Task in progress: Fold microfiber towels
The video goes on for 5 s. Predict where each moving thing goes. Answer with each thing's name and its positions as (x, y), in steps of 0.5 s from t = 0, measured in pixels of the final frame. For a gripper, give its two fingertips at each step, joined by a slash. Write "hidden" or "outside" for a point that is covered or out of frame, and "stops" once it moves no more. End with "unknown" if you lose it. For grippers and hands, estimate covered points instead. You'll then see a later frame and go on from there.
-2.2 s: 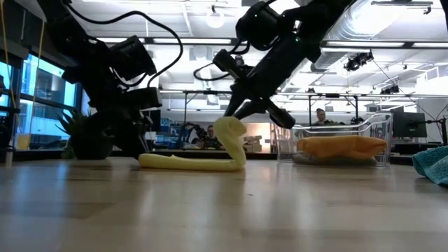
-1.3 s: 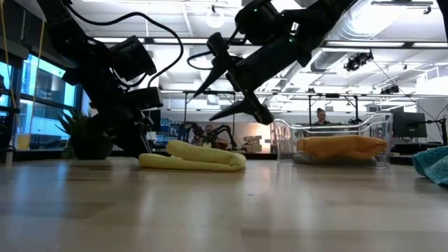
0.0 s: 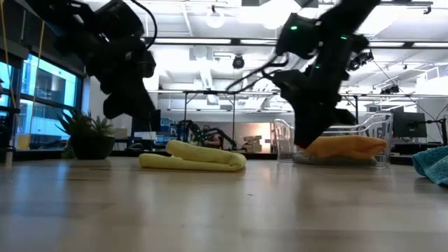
yellow microfiber towel: (195, 158) (195, 158) (195, 158) (195, 158) (196, 158) (197, 157) (194, 155) (188, 150) (180, 153) (178, 157) (177, 158)
robot's left gripper: (150, 121)/(153, 113) (166, 134)/(180, 121) (170, 150)/(190, 138) (167, 162)/(189, 152) (180, 157)/(201, 144) (190, 151)/(196, 148) (196, 135)/(196, 135) (174, 129)/(174, 129) (162, 135)/(162, 135) (157, 138)/(162, 136) (143, 135)/(153, 133)
robot's right gripper: (296, 144)/(301, 147) (296, 136)/(297, 137) (292, 134)/(292, 134) (291, 134)/(291, 134) (291, 133)/(291, 133) (290, 133)/(290, 133) (290, 133)/(290, 133) (289, 133)/(290, 133) (289, 133)/(289, 133) (289, 133)/(289, 133) (265, 108)/(266, 110)

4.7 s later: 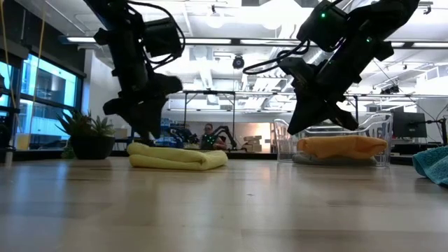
yellow microfiber towel: (177, 158) (177, 158) (177, 158) (190, 151) (207, 142) (223, 134) (308, 81) (343, 102) (321, 117) (334, 127) (309, 110)
robot's left gripper: (148, 140)/(157, 138) (152, 134)/(160, 128) (137, 152)/(142, 148) (144, 160)/(148, 157) (144, 164)/(147, 161) (157, 105)/(161, 96) (173, 51)/(177, 38) (174, 49)/(178, 35) stops
robot's right gripper: (289, 133)/(289, 133) (253, 101)/(260, 112) (200, 136)/(226, 158) (188, 142)/(214, 166) (197, 162)/(206, 170) (231, 115)/(231, 115) (319, 58)/(319, 58) (333, 76)/(333, 76) (326, 106)/(326, 106) (353, 127)/(353, 127) (313, 91)/(313, 91)

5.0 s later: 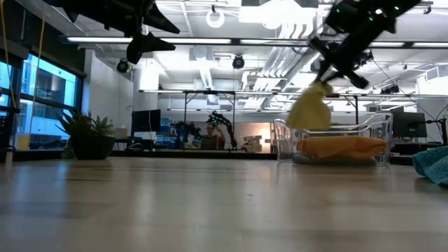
yellow microfiber towel: (309, 110) (318, 122) (331, 125) (341, 127) (341, 128) (343, 129) (338, 129) (327, 130) stops
clear plastic bin: (333, 141) (333, 141) (333, 141) (333, 141) (333, 141) (332, 141) (328, 141) (316, 141) (312, 141) stops
orange microfiber towel: (342, 146) (342, 146) (342, 147) (342, 147) (342, 147) (341, 147) (336, 147) (325, 148) (320, 148) stops
gray microfiber towel: (335, 160) (335, 160) (335, 160) (335, 160) (335, 160) (334, 160) (329, 160) (318, 160) (314, 160) stops
robot's left gripper: (175, 48)/(179, 33) (173, 51)/(177, 37) (173, 51)/(177, 37) (173, 51)/(177, 37) (173, 51)/(177, 37) (173, 51)/(177, 38) (173, 52)/(177, 39) (173, 53)/(177, 40) (173, 53)/(177, 40) (174, 50)/(178, 36) (159, 47)/(159, 29)
robot's right gripper: (313, 91)/(313, 91) (322, 104)/(322, 104) (347, 126)/(347, 126) (363, 128)/(364, 128) (359, 115)/(374, 116) (332, 103)/(345, 107) (339, 133)/(342, 134) (323, 133)/(323, 133) (304, 93)/(306, 95) (277, 66)/(282, 71) (274, 62)/(284, 74)

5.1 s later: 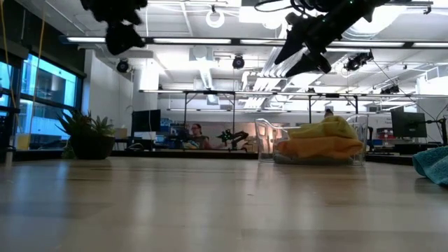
green microfiber towel: hidden hidden hidden hidden hidden hidden (129, 120) (141, 133) (155, 148) (155, 155) (158, 155)
robot's left gripper: (145, 46)/(142, 26) outside outside outside outside outside (148, 14)/(148, 14) (169, 15)/(169, 15) (124, 98)/(124, 98) (86, 135)/(86, 135) (97, 132)/(97, 132)
robot's right gripper: (275, 63)/(285, 75) (280, 70)/(289, 80) (283, 74)/(292, 83) (281, 76)/(291, 85) (282, 76)/(292, 85) (281, 76)/(292, 85) (279, 71)/(288, 83) (269, 41)/(273, 59) (242, 56)/(251, 74) (200, 106)/(208, 108) (172, 141)/(180, 139)

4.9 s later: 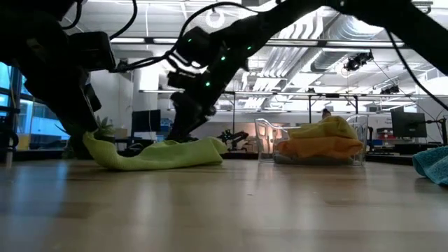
green microfiber towel: (158, 155) (158, 155) (165, 142) (177, 129) (193, 114) (209, 100) (218, 102) (250, 127) (266, 131) stops
robot's left gripper: (97, 132)/(97, 132) (99, 132)/(99, 132) (96, 130)/(96, 130) (138, 53)/(138, 53) (161, 12)/(161, 12) (151, 29)/(151, 29) (136, 46)/(136, 46) (123, 80)/(123, 80) (151, 96)/(151, 94) (195, 135)/(188, 144) (203, 147)/(195, 158)
robot's right gripper: (174, 136)/(182, 135) (177, 146)/(182, 144) (190, 140)/(190, 140) (240, 63)/(240, 63) (282, 27)/(282, 27) (272, 32)/(272, 32) (265, 41)/(265, 41) (275, 65)/(275, 65) stops

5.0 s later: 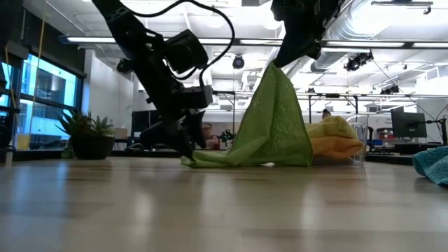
green microfiber towel: (266, 131) (266, 130) (266, 130) (246, 115) (205, 100) (201, 107) (207, 119) (206, 135) (200, 151) (195, 162) (191, 168)
robot's left gripper: (203, 147)/(195, 158) (200, 152)/(194, 160) (198, 150)/(198, 150) (187, 83)/(187, 83) (154, 30)/(154, 30) (148, 52)/(148, 52) (145, 70)/(145, 70) (125, 94)/(125, 94) (76, 148)/(76, 148) (47, 168)/(44, 168) (40, 161)/(3, 160)
robot's right gripper: (277, 67)/(277, 67) (275, 66)/(275, 66) (274, 65)/(274, 65) (268, 40)/(268, 40) (274, 41)/(274, 41) (267, 51)/(267, 51) (264, 60)/(264, 60) (266, 91)/(266, 91) (279, 120)/(279, 120) (298, 135)/(298, 135) (338, 108)/(322, 132)

